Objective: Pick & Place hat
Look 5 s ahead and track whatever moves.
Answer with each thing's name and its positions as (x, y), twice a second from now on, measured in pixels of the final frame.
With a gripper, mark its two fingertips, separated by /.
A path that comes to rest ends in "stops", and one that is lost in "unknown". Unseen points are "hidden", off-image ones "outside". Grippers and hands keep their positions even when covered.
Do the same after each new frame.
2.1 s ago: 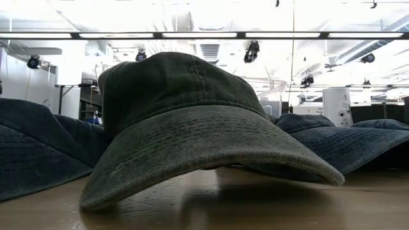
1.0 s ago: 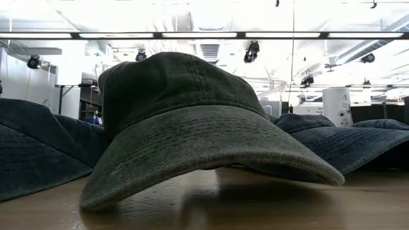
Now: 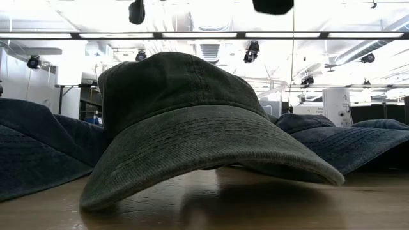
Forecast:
olive green baseball cap: hidden (187, 3) (176, 2) (180, 3) (192, 7) (206, 11) (220, 21) (233, 57) (235, 76) (234, 92) (230, 116)
robot's left gripper: outside (172, 9)/(172, 9) outside outside (171, 1)/outside (162, 0)/outside outside stops
robot's right gripper: outside outside outside outside outside outside (241, 5)/(241, 5) (254, 41)/(254, 41) (250, 56)/(250, 56) (248, 70)/(245, 62) (240, 33)/(238, 16)

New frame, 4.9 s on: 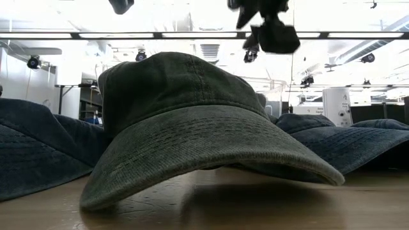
olive green baseball cap: (203, 125) (203, 125) (203, 125) (203, 125) (203, 125) (203, 125) (197, 124) (180, 111) (185, 89) (190, 84) (238, 105)
blue denim baseball cap: (329, 147) (329, 147) (329, 147) (329, 147) (329, 147) (329, 147) (329, 147) (305, 146) (289, 144) (329, 146) (390, 137)
blue denim baseball cap: (35, 147) (35, 147) (35, 147) (35, 147) (35, 147) (35, 147) (35, 147) (43, 144) stops
robot's left gripper: outside outside outside outside outside (160, 3)/outside (160, 3)/outside (160, 11)/outside (161, 8)/outside (163, 4)/outside outside
robot's right gripper: (243, 45)/(238, 28) (241, 3)/(240, 5) outside outside/(260, 6) (346, 102)/(259, 79) (294, 176)/(248, 113) (288, 204)/(250, 133) (213, 96)/(210, 73) (219, 32)/(219, 31) outside outside

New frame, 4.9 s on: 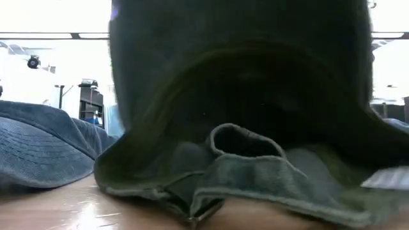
olive green baseball cap: (246, 105) (208, 105) (208, 105) (208, 105) (208, 105) (205, 104) (197, 101) (190, 98) (180, 75) (166, 24) hidden
blue denim baseball cap: (390, 137) hidden hidden hidden hidden hidden hidden hidden (308, 144) stops
blue denim baseball cap: (42, 144) hidden hidden hidden hidden hidden hidden hidden hidden (33, 146) (33, 146)
robot's left gripper: outside outside outside outside outside (166, 1)/outside (166, 0)/outside (166, 0)/outside (167, 3)/outside outside outside
robot's right gripper: outside outside outside outside outside outside outside (405, 143)/(320, 70) outside outside outside

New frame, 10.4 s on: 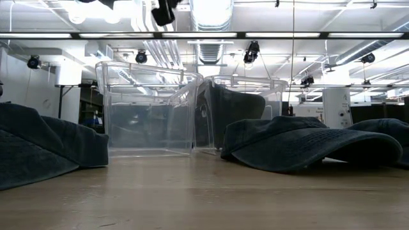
olive green baseball cap: hidden (177, 3) (184, 8) (193, 8) (198, 11) (195, 14) (201, 15) (212, 35) (224, 70) (234, 82) (232, 78)
robot's right gripper: outside outside outside outside outside outside outside (248, 18)/(248, 18) (259, 58)/(259, 58) (260, 70)/(260, 65) (252, 39)/(253, 22)

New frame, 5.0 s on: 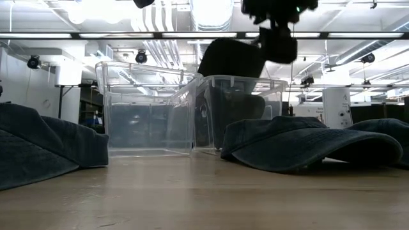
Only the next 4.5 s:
olive green baseball cap: (231, 77) (239, 93) stops
blue denim baseball cap: (308, 144) (308, 144) (308, 144) (308, 144) (308, 144) (308, 144) (306, 144) (293, 140) stops
robot's right gripper: (253, 41)/(254, 24) (249, 19)/(253, 4) (246, 0)/outside outside outside outside (357, 131)/(385, 159) (302, 119)/(326, 142) (304, 148)/(305, 148) (295, 127)/(296, 127)

